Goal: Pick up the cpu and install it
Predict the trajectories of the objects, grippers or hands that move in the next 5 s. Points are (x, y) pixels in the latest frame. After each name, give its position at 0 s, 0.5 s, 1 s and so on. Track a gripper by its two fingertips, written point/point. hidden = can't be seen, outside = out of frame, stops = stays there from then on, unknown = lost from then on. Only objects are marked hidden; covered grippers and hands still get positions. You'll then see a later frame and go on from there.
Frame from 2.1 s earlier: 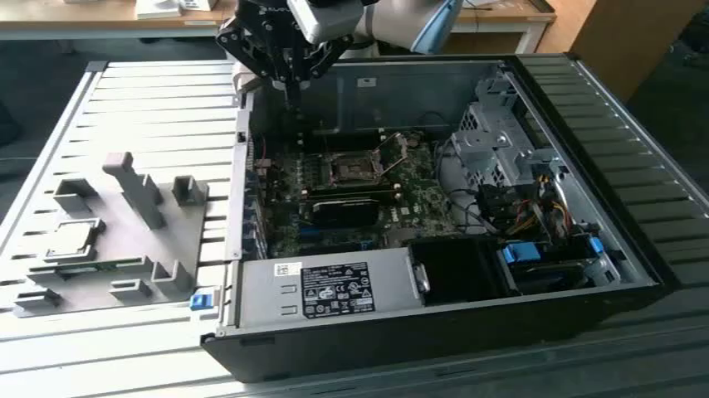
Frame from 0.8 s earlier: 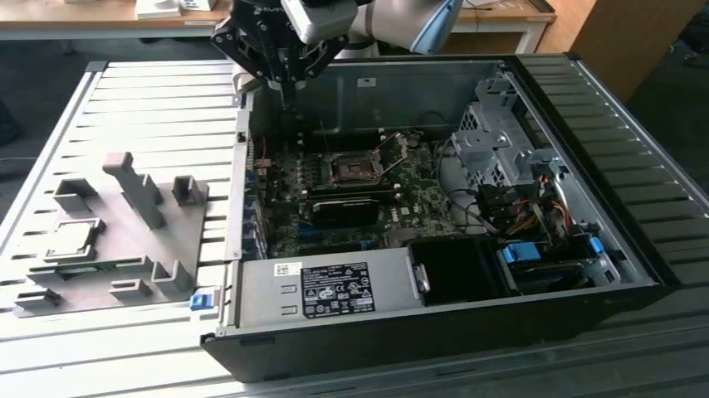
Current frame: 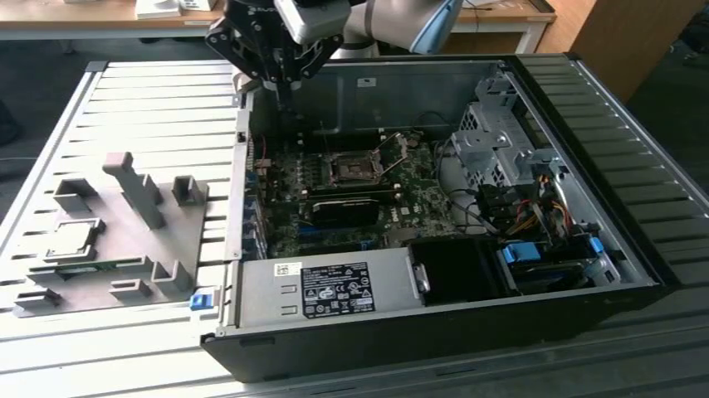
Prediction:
gripper: (290, 117)/(289, 117) (287, 117)/(286, 117) (284, 118)/(284, 118) (282, 118)/(282, 118) (280, 118)/(279, 118) (277, 118)/(277, 118) (275, 119)/(274, 119) (273, 119)/(272, 119) stops

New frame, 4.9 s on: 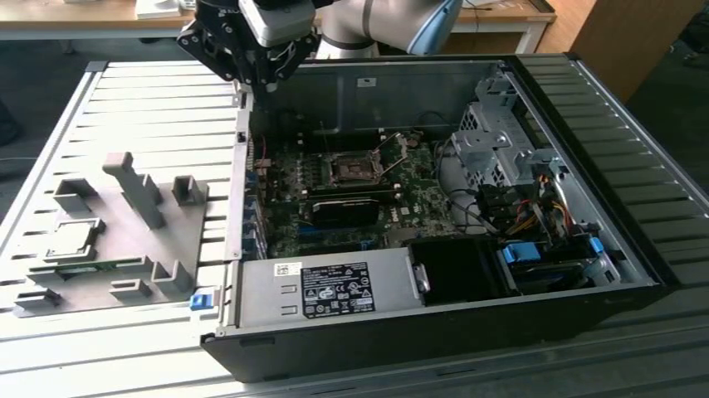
gripper: (268, 120)/(267, 120) (265, 120)/(265, 120) (263, 120)/(262, 120) (259, 120)/(259, 120) (257, 121)/(256, 121) (253, 121)/(253, 121) (251, 121)/(251, 121) (249, 121)/(248, 121) (247, 122)/(246, 122) stops

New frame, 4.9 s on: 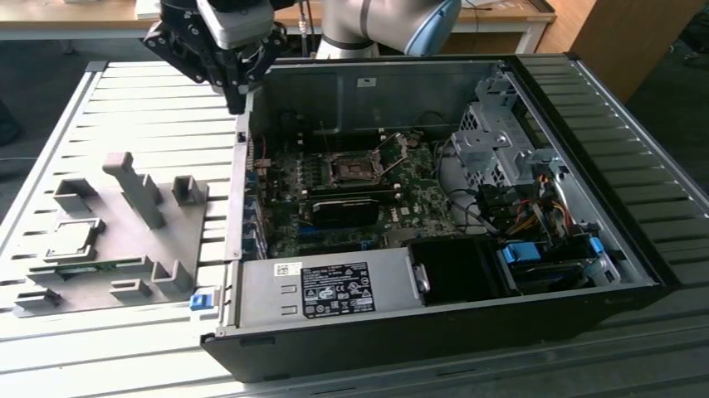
gripper: (243, 122)/(242, 122) (240, 122)/(240, 122) (238, 123)/(238, 123) (236, 123)/(236, 123) (234, 123)/(233, 123) (232, 123)/(232, 123) (230, 124)/(229, 124) (228, 124)/(227, 124) (226, 124)/(225, 124) stops

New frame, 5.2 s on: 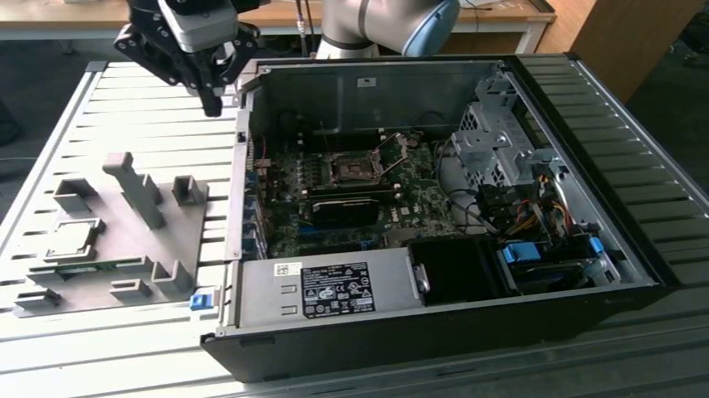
gripper: (220, 125)/(220, 125) (218, 125)/(217, 125) (215, 125)/(215, 125) (213, 126)/(213, 126) (211, 126)/(210, 126) (208, 126)/(207, 126) (206, 126)/(205, 126) (203, 127)/(203, 127) (201, 127)/(200, 127) stops

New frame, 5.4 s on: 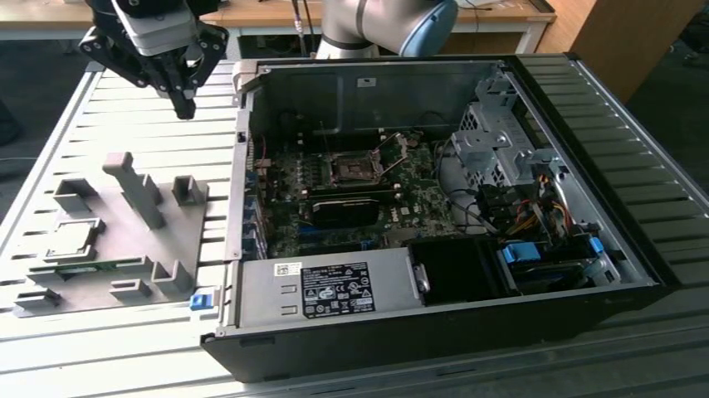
gripper: (194, 128)/(193, 128) (191, 128)/(191, 128) (189, 128)/(188, 128) (186, 129)/(186, 129) (184, 129)/(183, 129) (182, 129)/(181, 129) (179, 130)/(178, 130) (176, 130)/(176, 130) (174, 130)/(173, 130) stops

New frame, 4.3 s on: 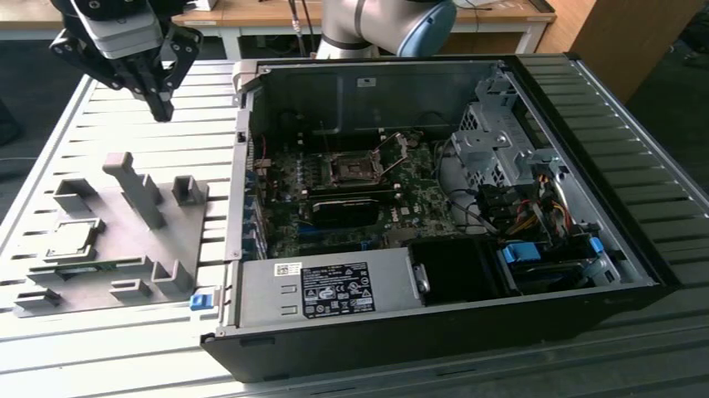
gripper: (172, 130)/(172, 131) (170, 131)/(169, 131) (167, 131)/(167, 131) (165, 131)/(164, 131) (162, 132)/(161, 132) (159, 132)/(159, 132) (157, 132)/(156, 132) (155, 133)/(154, 133) (152, 133)/(152, 133) stops

